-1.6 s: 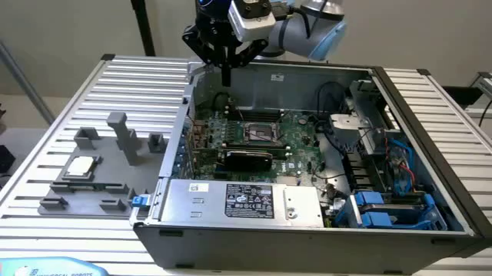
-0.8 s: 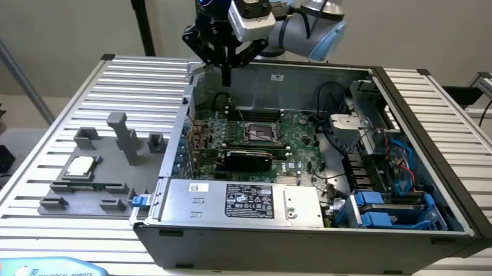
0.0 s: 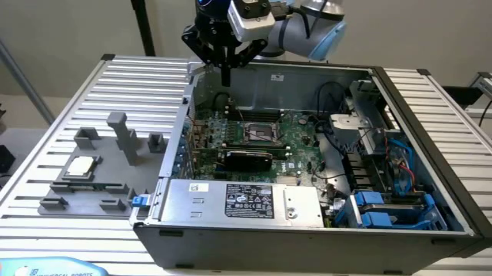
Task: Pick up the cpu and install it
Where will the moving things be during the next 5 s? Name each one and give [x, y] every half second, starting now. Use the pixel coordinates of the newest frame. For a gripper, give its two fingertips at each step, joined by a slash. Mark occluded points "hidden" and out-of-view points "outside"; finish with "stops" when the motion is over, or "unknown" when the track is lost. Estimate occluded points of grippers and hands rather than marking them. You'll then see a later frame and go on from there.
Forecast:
gripper: [227, 85]/[227, 85] [216, 86]/[215, 86] [202, 87]/[202, 87] [189, 88]/[188, 88] [175, 89]/[175, 89] [161, 89]/[161, 89] [148, 90]/[148, 90] [135, 91]/[134, 91] [122, 93]/[121, 93] [109, 95]/[109, 95] [97, 97]/[96, 97]

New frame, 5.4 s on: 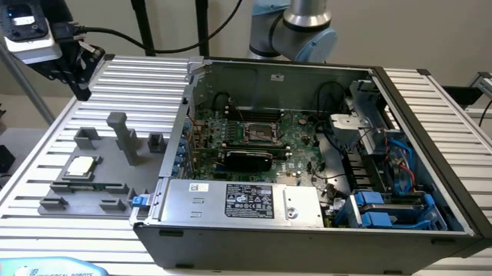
gripper: [87, 99]/[87, 99] [75, 102]/[75, 102] [64, 106]/[64, 106] [54, 108]/[54, 108] [50, 110]/[50, 110] [50, 110]/[50, 110] [50, 110]/[50, 110] [52, 110]/[49, 110] [57, 110]/[44, 109] [65, 113]/[39, 111] [70, 116]/[40, 114]

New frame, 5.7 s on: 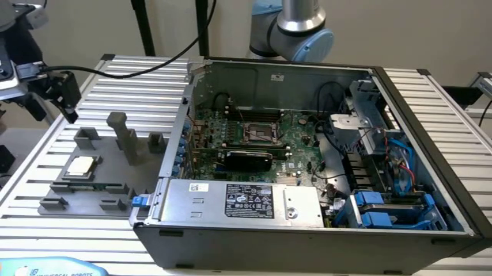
gripper: [75, 122]/[46, 120] [78, 127]/[49, 125] [80, 133]/[51, 131] [81, 137]/[53, 135] [83, 141]/[54, 140] [84, 145]/[56, 144] [86, 149]/[58, 147] [87, 151]/[59, 150] [87, 154]/[60, 153] [88, 157]/[61, 156] [90, 159]/[63, 158]

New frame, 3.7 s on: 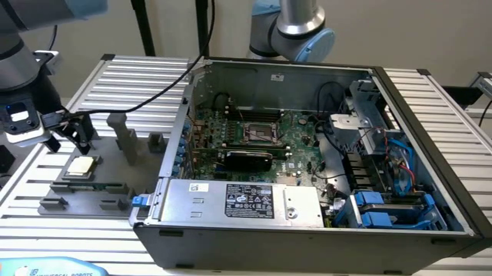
gripper: [87, 153]/[60, 151] [87, 155]/[60, 154] [88, 158]/[62, 157] [91, 160]/[64, 158] [92, 161]/[66, 160] [93, 163]/[68, 162] stops

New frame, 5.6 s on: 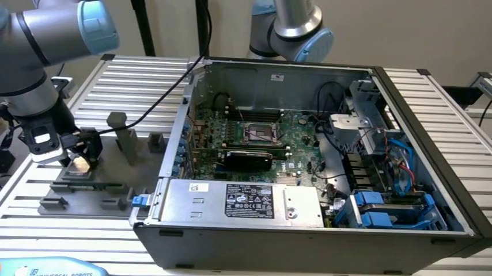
silver square CPU: [81, 166] [81, 166] [81, 166] [81, 166] [81, 166] [81, 166] [81, 166] [80, 165] [79, 163] [76, 159] [72, 153]
gripper: [95, 166]/[69, 165] [95, 166]/[70, 165] [95, 167]/[70, 165] [95, 167]/[70, 166] [95, 167]/[70, 166] [94, 167]/[72, 166] [93, 167]/[73, 166] [93, 167]/[73, 166] [92, 166]/[71, 165] [90, 162]/[69, 162] [87, 157]/[65, 156]

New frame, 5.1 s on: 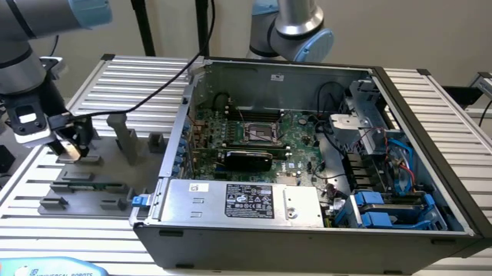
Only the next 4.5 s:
silver square CPU: [70, 152] [64, 145] [59, 138] [55, 130] [55, 121] [57, 112] [65, 102] [74, 94] [86, 87] [99, 82]
gripper: [86, 155]/[64, 154] [82, 148]/[59, 147] [77, 141]/[54, 140] [73, 132]/[48, 131] [71, 124]/[46, 123] [76, 115]/[50, 114] [85, 105]/[58, 104] [95, 96]/[67, 95] [106, 89]/[78, 88] [119, 84]/[91, 83]

